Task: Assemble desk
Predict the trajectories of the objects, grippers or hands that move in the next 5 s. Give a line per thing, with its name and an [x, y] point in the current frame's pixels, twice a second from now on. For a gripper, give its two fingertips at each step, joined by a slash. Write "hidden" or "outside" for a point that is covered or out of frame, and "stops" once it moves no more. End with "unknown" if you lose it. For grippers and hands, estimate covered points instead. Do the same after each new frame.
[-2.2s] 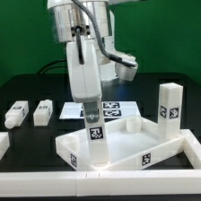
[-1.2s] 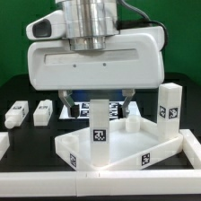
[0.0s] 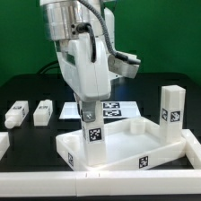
white desk top: [121, 146] [121, 145] [120, 145] [120, 146] [120, 146] [120, 146] [121, 146] [121, 146] [120, 149] [124, 151] [130, 152]
white desk leg: [94, 133] [95, 134] [96, 134] [95, 133] [95, 133] [94, 133] [92, 133] [90, 132] [81, 134] [81, 134] [82, 134]
white desk leg: [172, 115] [172, 114] [171, 114] [171, 115] [171, 115] [171, 115] [171, 116] [172, 117] [170, 122] [174, 126] [180, 130]
gripper: [83, 115]/[87, 119] [95, 113]/[87, 119] [98, 115]/[86, 120] [101, 114]/[93, 125] [82, 112]/[106, 118] [76, 115]/[114, 116] [62, 118]/[103, 114] [58, 119]/[95, 112] [69, 117]/[86, 115] [75, 116]/[92, 117] [72, 115]/[93, 118]

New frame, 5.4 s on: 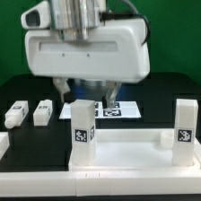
white desk top: [134, 154] [134, 154] [134, 154] [134, 154] [134, 154] [134, 154] [134, 154] [134, 153] [129, 150] [127, 148] [121, 142]
white desk leg: [84, 133] [84, 133] [84, 133] [84, 133] [84, 133] [84, 133] [84, 133] [83, 132] [81, 128] [84, 128] [102, 131]
white desk leg: [185, 133] [185, 133] [185, 133] [185, 133] [185, 133] [185, 133] [185, 133] [184, 133] [178, 129] [176, 125] [172, 113]
gripper: [72, 100]/[105, 104] [75, 95]/[109, 99] [92, 95]/[114, 103] [94, 97]/[115, 105] [116, 107]/[128, 120] [121, 113]/[121, 124] [124, 118]/[125, 129] [129, 128]/[130, 140] [129, 131]/[130, 137] [127, 132]/[127, 133] [97, 129]/[99, 130]

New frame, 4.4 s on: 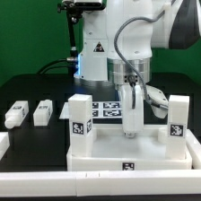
white desk top: [128, 149] [121, 143] [120, 140] [116, 138] [111, 136] [103, 134] [97, 136] [112, 138] [113, 140] [125, 141] [131, 145]
white desk leg: [81, 127] [96, 132] [126, 130] [141, 121] [155, 112] [148, 106] [140, 102] [154, 103] [155, 105] [167, 106] [171, 109]
white desk leg: [177, 128] [173, 115] [166, 105] hidden hidden hidden [64, 95] [75, 98] [76, 99] [86, 100] [89, 103]
gripper: [129, 133]/[129, 134] [101, 129]/[102, 129] [94, 130]/[96, 130] [78, 133]/[80, 133] [74, 135]/[76, 135] [75, 140]/[76, 139] [85, 150]/[85, 148] [99, 152]/[99, 151] [106, 154]/[106, 153] [117, 155]/[117, 154] [126, 164]/[126, 162]

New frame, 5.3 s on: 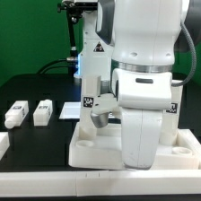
white desk top: [133, 147] [132, 146] [130, 146] [130, 147] [128, 151] stops
white desk leg: [90, 105] [90, 104] [90, 103] [90, 105] [87, 111] hidden hidden [87, 111] stops
gripper: [131, 165]/[131, 163] [130, 165]/[130, 163] [126, 164]/[126, 163] [125, 166]/[125, 165] [120, 163]/[121, 148] [101, 150]/[115, 132] [74, 135]/[100, 120] [33, 115]/[69, 107] [14, 106]/[54, 103] [9, 105]/[47, 104] [1, 95]/[33, 93]

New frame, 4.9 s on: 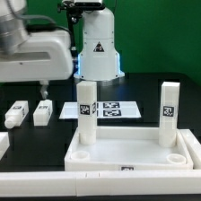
white desk leg: [87, 111] [87, 111] [87, 111] [87, 111] [87, 111] [87, 111] [88, 112] [88, 112] [88, 112] [87, 113] [84, 115]
white desk leg: [43, 113] [43, 113] [43, 113] [43, 113] [43, 113] [43, 113] [43, 113] [46, 112] [47, 112] [48, 108] [44, 93]
gripper: [2, 96]/[35, 95] [8, 98]/[39, 96] [16, 107]/[44, 107] [26, 104]/[53, 104] [28, 106]/[55, 103] [28, 108]/[55, 103] [28, 107]/[55, 107] [40, 108]/[65, 108] [44, 108]/[58, 108] [40, 102]/[52, 102] [37, 99]/[50, 98]

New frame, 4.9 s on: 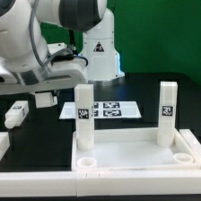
white desk leg: [46, 97] [35, 78] [35, 79] [83, 59] [78, 58] [155, 79] [145, 79] [158, 93] [171, 106] [181, 116] [185, 119]
gripper: [39, 97]/[51, 96] [28, 74]/[43, 72] [28, 73]/[44, 72] [64, 50]/[82, 50] [68, 51]/[85, 52] [144, 71]/[162, 70] [134, 72]/[152, 71] [161, 91]/[178, 90] [160, 95]/[178, 95] [166, 106]/[184, 105] [175, 112]/[192, 112]

